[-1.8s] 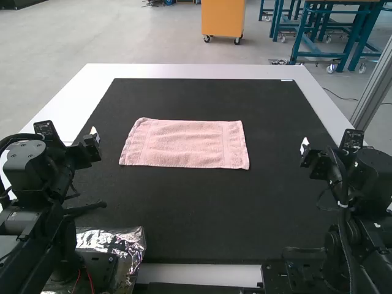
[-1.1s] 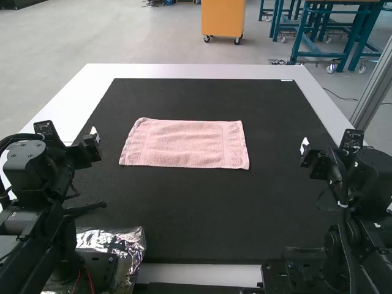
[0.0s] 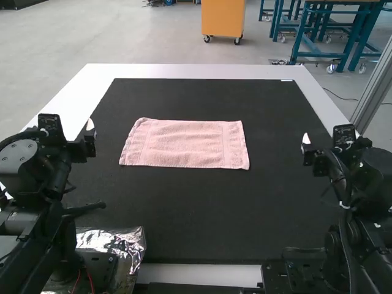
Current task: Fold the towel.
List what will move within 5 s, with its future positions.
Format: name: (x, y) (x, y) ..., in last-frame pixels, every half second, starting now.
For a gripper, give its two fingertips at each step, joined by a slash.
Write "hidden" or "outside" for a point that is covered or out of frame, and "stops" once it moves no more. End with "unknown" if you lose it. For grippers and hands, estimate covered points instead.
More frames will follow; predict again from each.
robot's left gripper: (48, 123)/(87, 122) (44, 116)/(85, 119) (30, 65)/(76, 71) (86, 117)/(116, 119) (104, 129)/(129, 127) (109, 127)/(133, 126) (112, 125)/(135, 123) (115, 129)/(138, 129) (126, 130)/(135, 131) (133, 130)/(133, 130) (132, 118)/(132, 118)
robot's right gripper: (308, 134)/(347, 127) (309, 128)/(348, 113) (318, 74)/(362, 63) (270, 115)/(297, 112) (242, 125)/(264, 121) (237, 128)/(257, 124) (234, 131)/(254, 127) (234, 131)/(253, 127) (237, 130)/(244, 128) (239, 130)/(239, 130) (242, 124)/(242, 124)

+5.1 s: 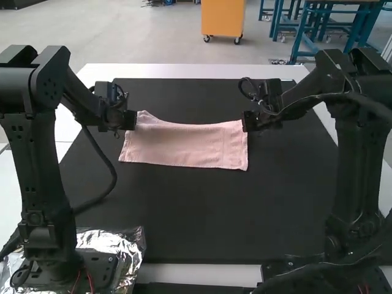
pink towel: (185, 143) (185, 145) (184, 151) (187, 155) (186, 156) (186, 156) (186, 156) (197, 154) (195, 153) (178, 153) (169, 153)
robot's left gripper: (132, 121)/(132, 121) (127, 125)/(128, 125) (125, 135)/(125, 135) (121, 152)/(122, 152) (108, 149)/(134, 146) (108, 133)/(133, 128) (108, 134)/(133, 128) (108, 132)/(133, 126) (107, 129)/(132, 126) (97, 130)/(123, 127) (83, 135)/(111, 132)
robot's right gripper: (244, 121)/(244, 121) (248, 123)/(248, 123) (250, 143)/(250, 143) (248, 154)/(248, 154) (238, 142)/(259, 139) (236, 156)/(257, 154) (238, 155)/(254, 152) (246, 154)/(246, 154) (245, 138)/(245, 138) (184, 141)/(184, 141) (158, 144)/(158, 144)

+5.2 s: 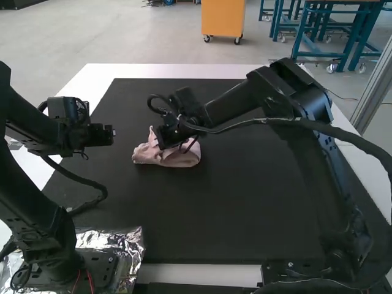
robot's left gripper: (83, 134)/(111, 132) (84, 139)/(112, 137) (81, 134)/(109, 131) (79, 133)/(108, 131) (78, 133)/(108, 130) (78, 130)/(107, 128) (68, 80)/(101, 78) (36, 11)/(80, 10) outside (6, 37)/(58, 42) (65, 109)/(102, 110)
robot's right gripper: (154, 142)/(154, 142) (131, 148)/(143, 144) (132, 113)/(132, 113) (152, 141)/(152, 141) (153, 153)/(153, 153) (154, 147)/(154, 147) (169, 5)/(192, 9) outside outside (365, 45)/outside (311, 123)/(350, 123)

